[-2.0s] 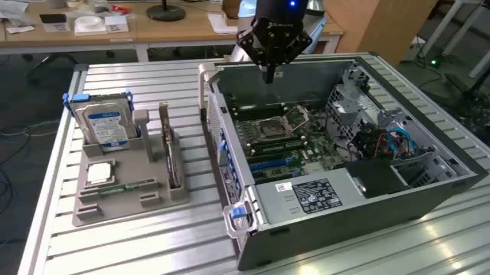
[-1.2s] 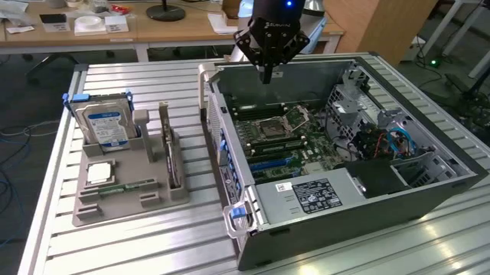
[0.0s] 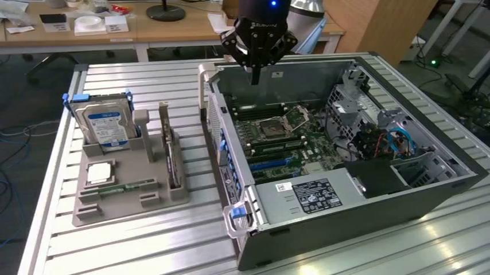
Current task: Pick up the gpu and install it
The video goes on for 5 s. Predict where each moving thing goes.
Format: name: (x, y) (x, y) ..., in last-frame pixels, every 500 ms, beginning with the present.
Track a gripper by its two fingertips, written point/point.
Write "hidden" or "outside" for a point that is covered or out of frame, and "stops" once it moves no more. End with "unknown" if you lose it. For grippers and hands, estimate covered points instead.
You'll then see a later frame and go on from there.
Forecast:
gripper: (252, 82)/(252, 82) (247, 82)/(247, 82) (242, 83)/(242, 83) (236, 84)/(236, 84) (230, 84)/(230, 84) (223, 85)/(223, 85) (217, 86)/(217, 86) (210, 87)/(210, 87) (203, 87)/(203, 87) (194, 88)/(194, 88) (185, 89)/(185, 89)

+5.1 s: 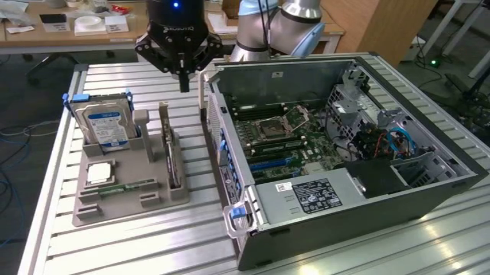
gripper: (184, 89)/(184, 89) (177, 90)/(177, 90) (170, 91)/(170, 91) (163, 92)/(163, 92) (156, 92)/(155, 92) (149, 93)/(149, 93) (144, 94)/(144, 94) (144, 94)/(144, 94) (144, 94)/(144, 94) (144, 94)/(144, 94) (150, 93)/(138, 94)

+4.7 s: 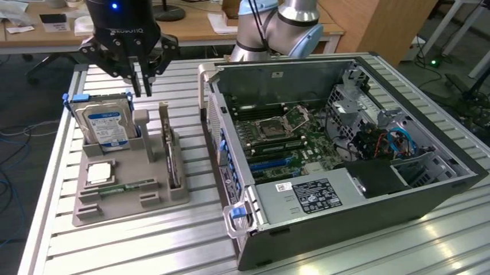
gripper: (146, 94)/(142, 94) (153, 93)/(134, 94) (157, 92)/(130, 94) (157, 92)/(130, 94) (157, 92)/(130, 95) (157, 94)/(130, 97) (158, 97)/(131, 101) (161, 98)/(135, 102) (165, 99)/(139, 102) (166, 101)/(140, 105) (167, 106)/(141, 109)

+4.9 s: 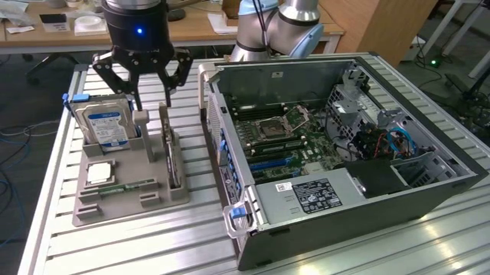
gripper: (167, 105)/(141, 108) (168, 108)/(142, 111) (168, 111)/(143, 114) (169, 114)/(144, 117) (169, 116)/(144, 119) (173, 117)/(141, 120) (174, 119)/(142, 123) (176, 123)/(144, 126) (176, 125)/(145, 129) (177, 127)/(145, 131) (177, 129)/(146, 133)

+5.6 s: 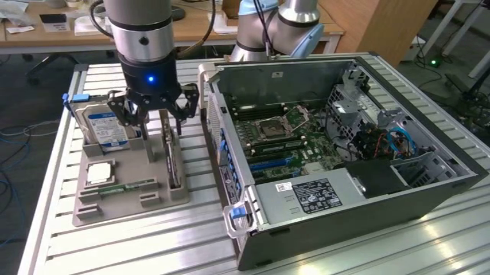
gripper: (177, 133)/(147, 137) (178, 136)/(148, 140) (178, 139)/(148, 143) (178, 142)/(149, 146) (179, 145)/(150, 149) (179, 148)/(151, 152) (181, 151)/(152, 154) (182, 153)/(154, 157) (183, 155)/(155, 159) (183, 157)/(156, 161) (184, 158)/(157, 163)

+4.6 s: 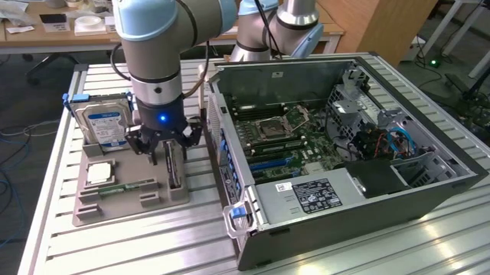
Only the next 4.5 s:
gripper: (184, 158)/(156, 162) (184, 158)/(157, 163) (184, 158)/(157, 163) (181, 159)/(161, 163) (178, 160)/(164, 163) stops

